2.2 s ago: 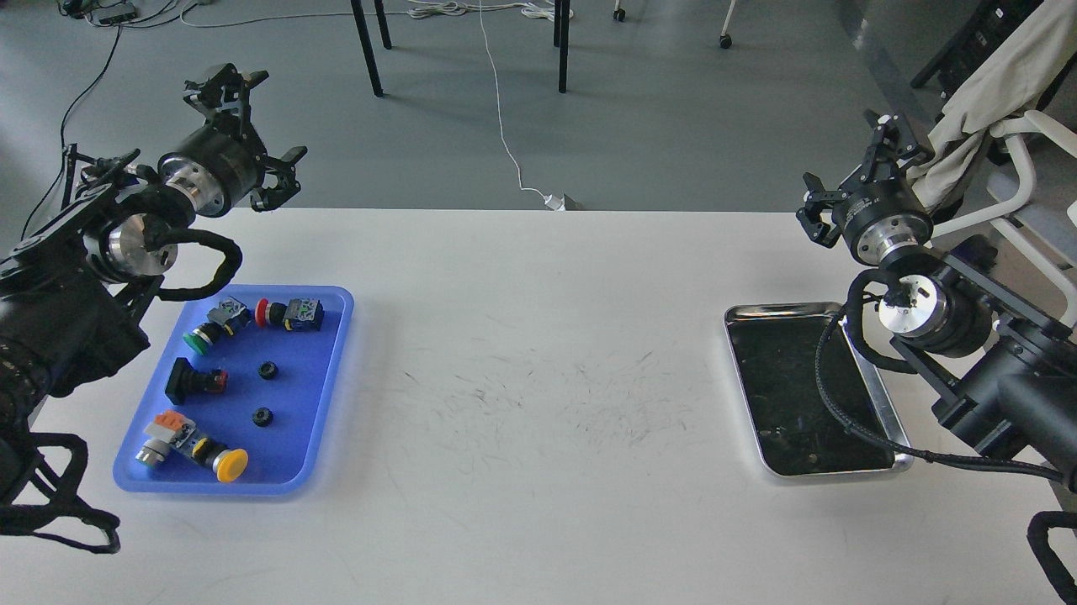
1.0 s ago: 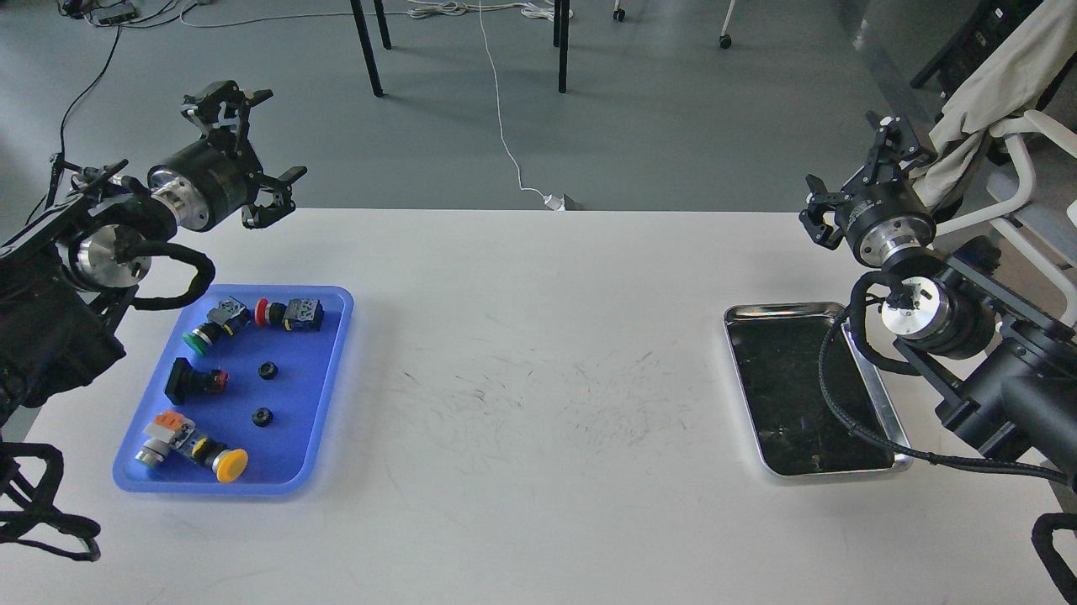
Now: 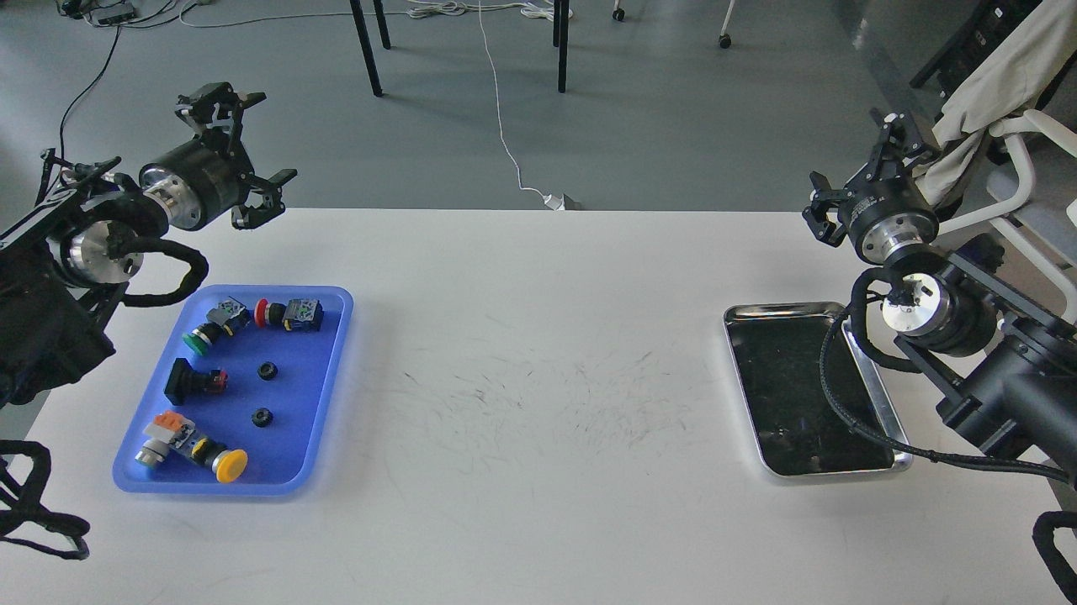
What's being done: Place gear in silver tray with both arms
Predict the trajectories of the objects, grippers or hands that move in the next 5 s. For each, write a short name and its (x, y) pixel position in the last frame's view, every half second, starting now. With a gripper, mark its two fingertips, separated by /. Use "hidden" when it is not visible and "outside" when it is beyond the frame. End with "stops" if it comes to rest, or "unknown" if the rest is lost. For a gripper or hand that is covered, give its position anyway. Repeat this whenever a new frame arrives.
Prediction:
robot's left gripper: (254, 100)/(286, 170) (222, 102)/(226, 174) (139, 101)/(131, 174) (115, 94)/(91, 162) (143, 73)/(109, 134) (208, 79)/(167, 125) (240, 152)/(178, 158) (249, 181)/(185, 174) (335, 263)/(286, 239) (343, 319)/(300, 289) (312, 365)/(271, 332)
robot's right gripper: (874, 111)/(817, 169) (873, 114)/(817, 171) (873, 117)/(816, 174) (881, 118)/(824, 175) (885, 120)/(827, 176) (892, 115)/(832, 171) (895, 115)/(835, 171) (901, 119)/(841, 175) (900, 118)/(841, 175) (924, 92)/(861, 152) (966, 59)/(898, 124)

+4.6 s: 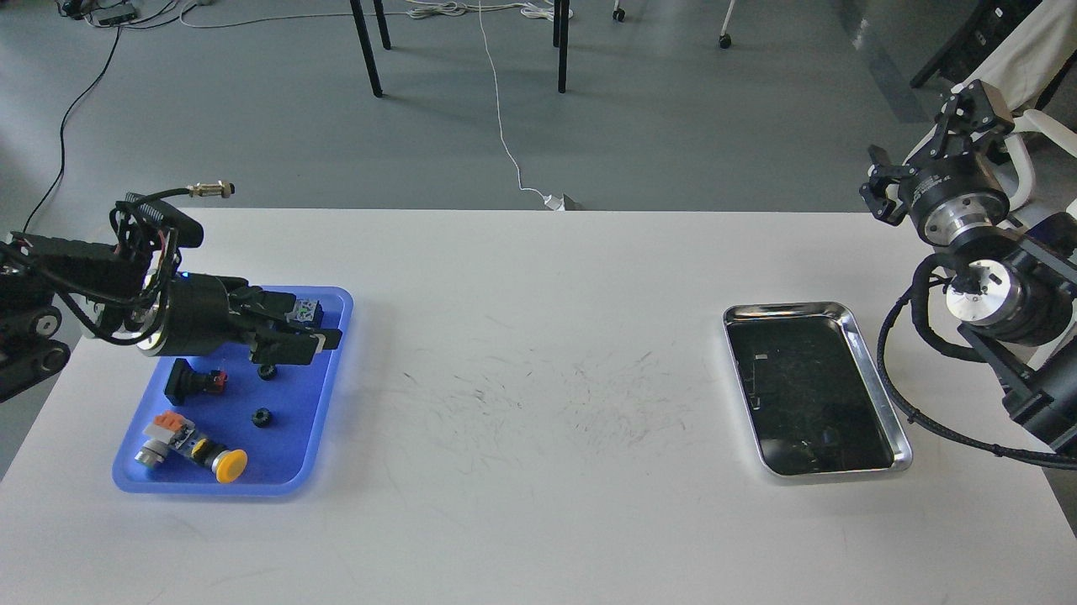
small black gear: (268, 370) hidden hidden (268, 370) (268, 370) (269, 370) (272, 370) (278, 358) (341, 300) (509, 305) (633, 347)
robot's left gripper: (336, 338)/(293, 308) (308, 374)/(269, 338) (299, 371)/(264, 338) (295, 380)/(264, 352) (292, 379)/(264, 354) (287, 387)/(266, 366) (285, 384)/(274, 373) (282, 380)/(278, 376) (320, 292)/(317, 288) (525, 313)/(522, 307) (645, 356)/(643, 349)
robot's right gripper: (944, 77)/(879, 139) (972, 57)/(904, 122) (983, 52)/(913, 119) (977, 58)/(910, 125) (976, 59)/(909, 125) (970, 64)/(904, 130) (967, 65)/(902, 131) (965, 70)/(901, 136) (952, 80)/(892, 146) (964, 75)/(901, 140) (968, 78)/(905, 142)

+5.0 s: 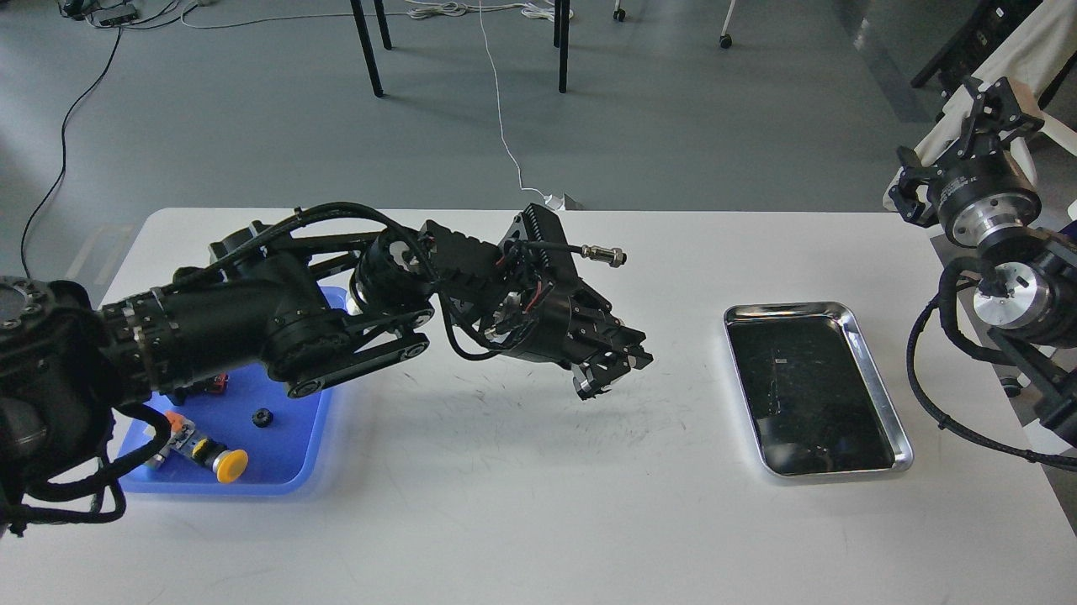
small black gear: (636, 348) (658, 366) (643, 378) (632, 392) (618, 397) (618, 400) (615, 406) stops
robot's left gripper: (646, 356)/(643, 349) (667, 373)/(663, 366) (650, 386)/(645, 377) (647, 398)/(641, 387) (626, 405)/(619, 395) (626, 414)/(615, 396) (636, 411)/(619, 390) (681, 324)/(649, 304) (578, 88)/(540, 108) outside/(385, 47) (290, 26)/(299, 93)
robot's right gripper: (968, 78)/(905, 142) (963, 84)/(902, 149) (963, 86)/(903, 150) (965, 86)/(904, 150) (967, 85)/(907, 150) (969, 86)/(908, 150) (964, 90)/(905, 155) (914, 123)/(874, 190) (865, 114)/(850, 182) (789, 150)/(808, 202) (748, 168)/(778, 206)

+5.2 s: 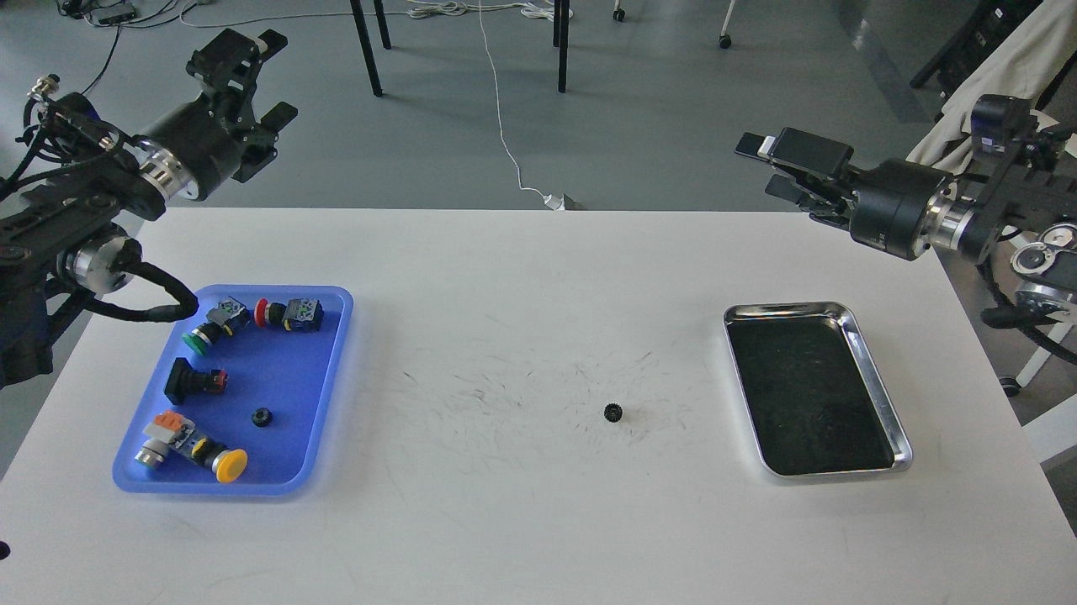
small black gear: (612, 412) (612, 412) (612, 412) (612, 412) (612, 412) (612, 412) (612, 412) (612, 412) (614, 403) (617, 400) (622, 389)
robot's left gripper: (270, 38)/(285, 105) (246, 31)/(268, 100) (207, 23)/(237, 94) (170, 12)/(202, 84) (159, 9)/(193, 83) (150, 14)/(184, 87) (146, 24)/(181, 96) (142, 24)/(177, 96) (137, 24)/(172, 96) (137, 29)/(172, 100) (138, 36)/(172, 107)
robot's right gripper: (739, 147)/(767, 185) (684, 264)/(726, 255) (670, 340)/(706, 295) (622, 404)/(642, 346) (615, 425)/(628, 370) (612, 434)/(620, 389) (616, 428)/(624, 395) (619, 420)/(625, 393) (620, 413)/(626, 390) (623, 407)/(627, 393) (632, 391)/(632, 390)

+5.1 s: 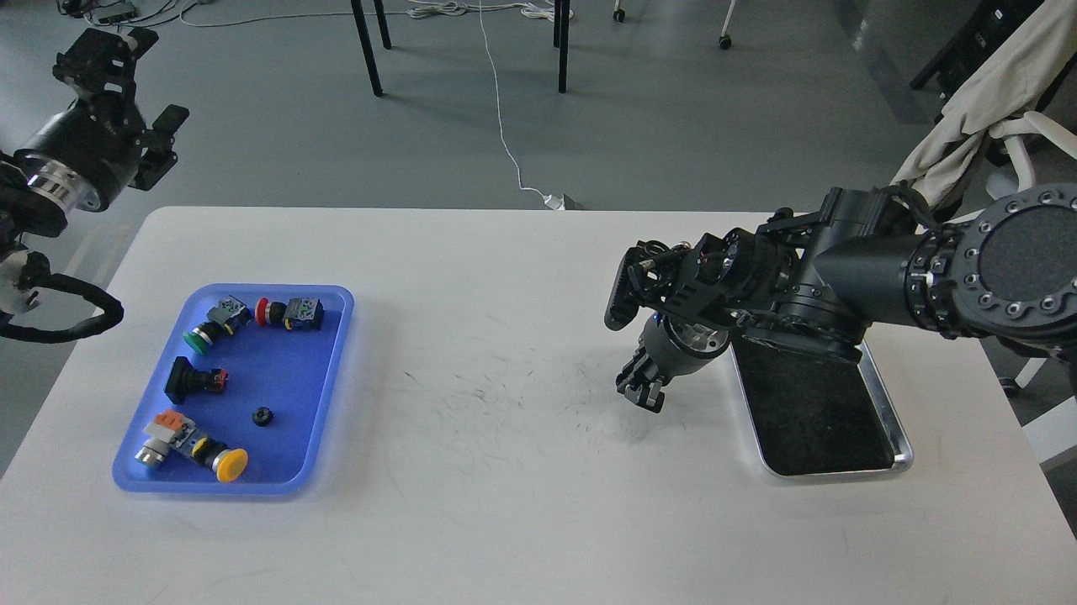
small black gear: (623, 387) (689, 348) (770, 332) (807, 350) (808, 354) (795, 351) stops
robot's left gripper: (139, 36)/(173, 107) (143, 46)/(176, 116) (138, 57)/(171, 127) (115, 52)/(151, 123) (105, 58)/(141, 129) (105, 58)/(141, 129) (103, 58)/(139, 128) (91, 67)/(128, 139) (124, 93)/(142, 162) (180, 164)/(155, 206) (188, 230)/(148, 252)
robot's right gripper: (631, 386)/(631, 385) (676, 335)/(677, 334) (791, 335)/(791, 334) (813, 345)/(814, 344) (811, 354)/(812, 352) (797, 356)/(806, 343) (780, 358)/(799, 332) (726, 286)/(769, 254) (743, 131)/(792, 132) (871, 47)/(894, 89) (950, 60)/(956, 116)

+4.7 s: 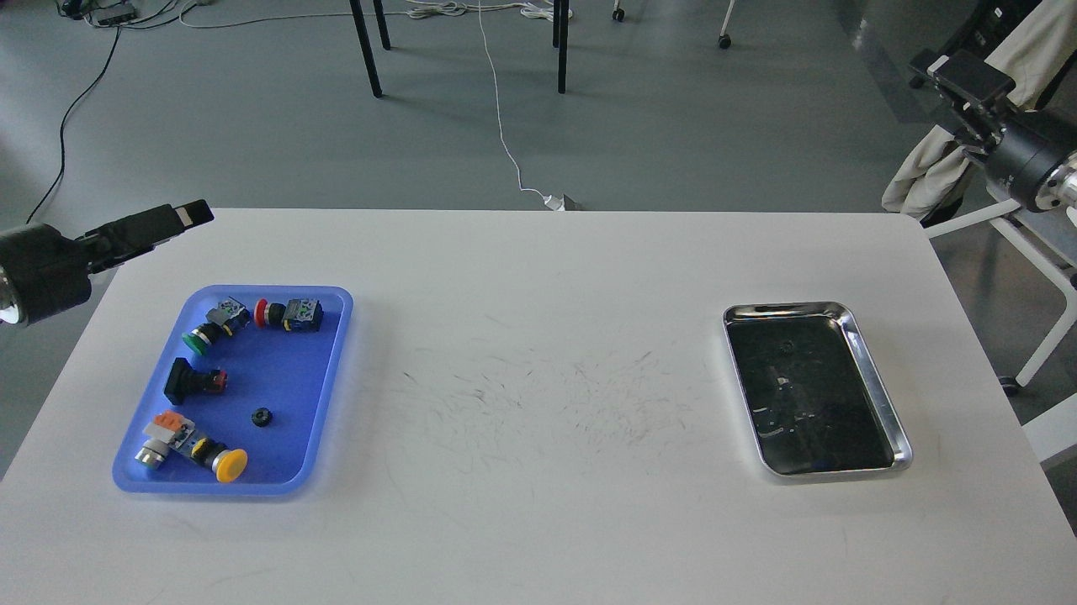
robot's left gripper: (200, 207)/(161, 230) (201, 252)/(160, 270) (230, 317)/(180, 296) (212, 336)/(159, 317) (245, 336)/(196, 301) (270, 349)/(225, 302) (286, 298)/(239, 253) (314, 385)/(275, 336) (296, 416)/(262, 364) (277, 422)/(247, 370) (280, 428)/(251, 383)
robot's right gripper: (916, 59)/(933, 107) (959, 72)/(963, 128) (968, 72)/(969, 129) (973, 64)/(973, 123) (1019, 53)/(1013, 117) (1010, 51)/(1005, 114) (985, 49)/(980, 111) (983, 62)/(978, 123) (989, 62)/(985, 123) (989, 64)/(984, 125) (983, 72)/(980, 132)

